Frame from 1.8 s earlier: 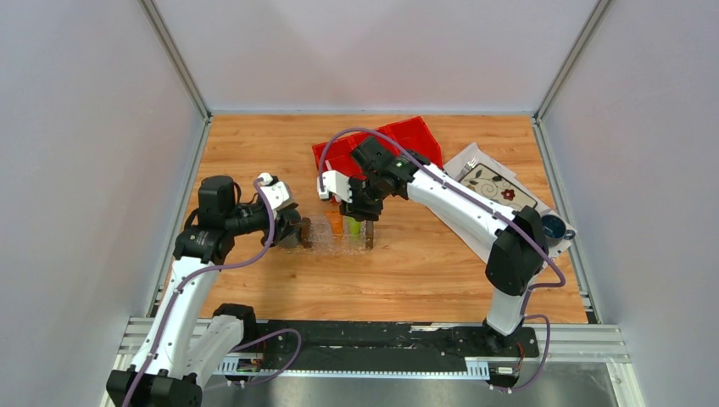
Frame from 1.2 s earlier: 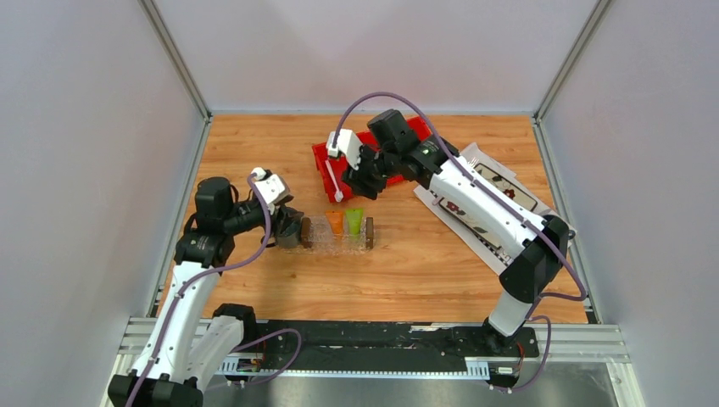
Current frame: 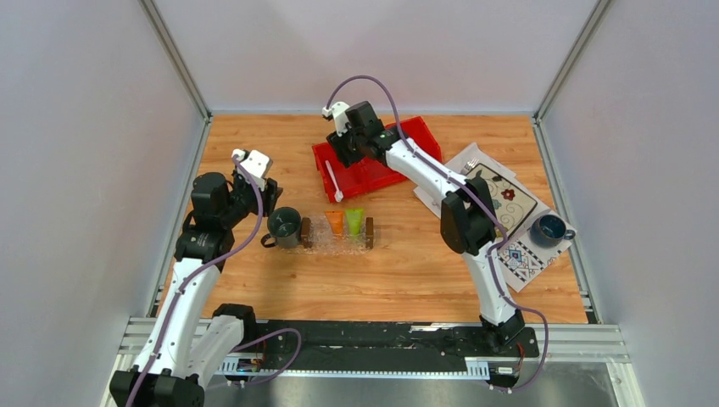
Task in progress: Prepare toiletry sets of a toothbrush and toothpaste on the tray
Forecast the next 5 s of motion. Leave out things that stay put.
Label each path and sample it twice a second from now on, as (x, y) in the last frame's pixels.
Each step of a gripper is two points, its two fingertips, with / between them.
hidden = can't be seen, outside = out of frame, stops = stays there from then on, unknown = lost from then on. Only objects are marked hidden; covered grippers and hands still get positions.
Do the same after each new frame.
white toothbrush: (334, 181) (334, 181) (334, 181) (334, 181) (337, 182) (339, 181) (339, 181) (339, 181) (341, 180) (341, 174) (339, 166)
robot's right gripper: (340, 160)/(349, 152) (336, 165)/(345, 157) (337, 177)/(345, 170) (335, 183)/(344, 176) (336, 189)/(344, 182) (339, 185)/(344, 181) (337, 175)/(340, 172) (337, 181)/(344, 176) (341, 184)/(343, 183) (341, 178)/(342, 177) (338, 168)/(339, 167)

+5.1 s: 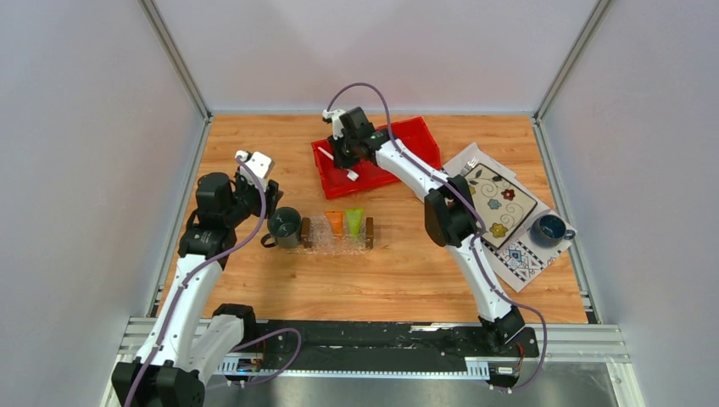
white toothbrush: (338, 163) (338, 160) (336, 156) (337, 143) (341, 166) (344, 194) (345, 209) (345, 209) (346, 207) (341, 177) (334, 139)
robot's left gripper: (267, 184)/(281, 192) (269, 185)/(284, 193) (269, 184)/(284, 192) (268, 171)/(283, 179) (281, 165)/(297, 186) (299, 180)/(308, 209) (304, 186)/(309, 214) (311, 200)/(313, 213) (316, 214)/(316, 214) (321, 207)/(321, 207) (322, 162)/(322, 162)
robot's right gripper: (338, 165)/(339, 165) (337, 162)/(338, 161) (333, 159)/(335, 159) (334, 146)/(335, 146) (337, 169)/(338, 168) (335, 201)/(335, 200) (334, 214)/(335, 213) (333, 215)/(334, 214) (332, 214)/(336, 202) (355, 154)/(369, 133) (374, 139)/(390, 115)

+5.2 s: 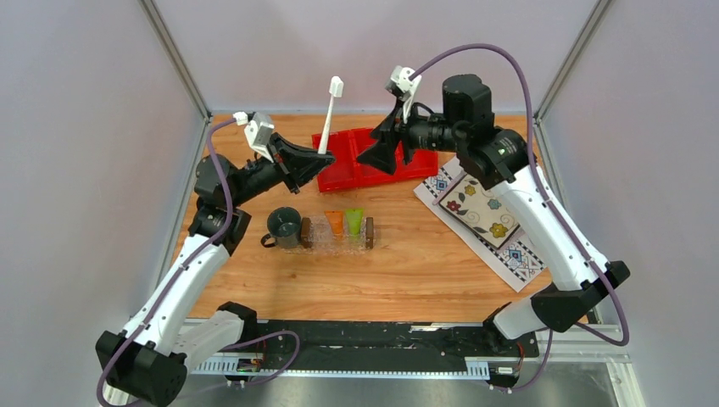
white toothbrush: (329, 118) (331, 125) (334, 129) (336, 137) (339, 145) (340, 158) (337, 169) (336, 172) (328, 173) (314, 183) (308, 196)
robot's left gripper: (334, 155)/(334, 155) (341, 167)/(341, 167) (343, 170)/(343, 170) (342, 169)/(343, 173) (331, 172)/(338, 187) (321, 161)/(330, 181) (326, 145)/(336, 164) (333, 150)/(338, 161) (336, 160)/(336, 160) (314, 170)/(314, 170) (307, 187)/(307, 187)
robot's right gripper: (357, 158)/(369, 136) (344, 159)/(348, 137) (329, 160)/(331, 149) (328, 160)/(328, 159) (337, 160)/(337, 159) (341, 178)/(341, 177) (338, 192)/(338, 191) (338, 192)/(338, 191) (337, 195)/(339, 187) (360, 193)/(364, 175) (379, 192)/(386, 177)

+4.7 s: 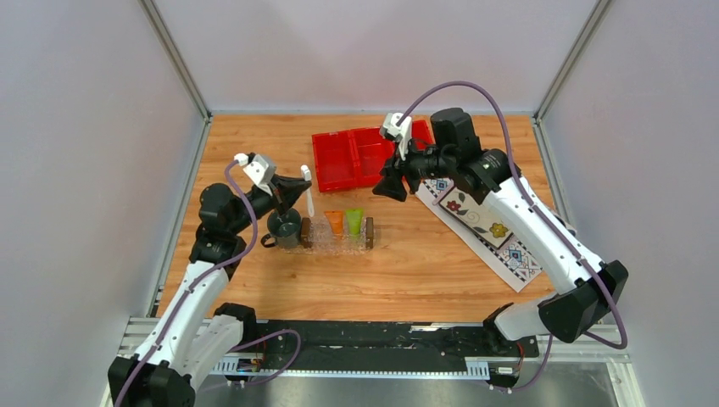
white toothbrush: (308, 191) (308, 200) (312, 204) (314, 208) (315, 210) (317, 212) stops
robot's left gripper: (309, 180)/(309, 180) (308, 189)/(308, 189) (311, 193)/(311, 193) (314, 196)/(314, 196) (316, 201)/(316, 201) stops

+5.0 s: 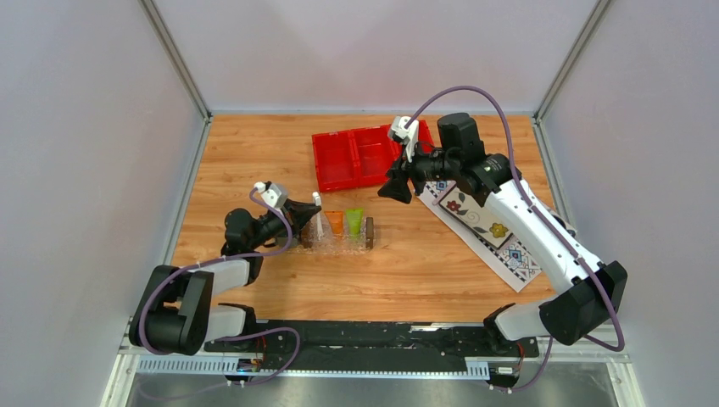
robot's left gripper: (319, 206)/(319, 206) (319, 205)/(319, 205) (319, 206)/(319, 206) (319, 207)/(319, 207) (318, 209)/(320, 212) (314, 209)/(319, 214) (308, 203)/(319, 215) (303, 196)/(317, 211) (290, 193)/(307, 210) (258, 171)/(287, 189) (232, 167)/(267, 179)
robot's right gripper: (379, 193)/(385, 176) (379, 193)/(385, 176) (379, 193)/(385, 176) (379, 194)/(386, 178) (380, 194)/(386, 177) (380, 194)/(386, 178) (380, 194)/(386, 177) (381, 194)/(388, 176) (384, 190)/(397, 168) (419, 165)/(448, 146) (451, 158)/(487, 149)

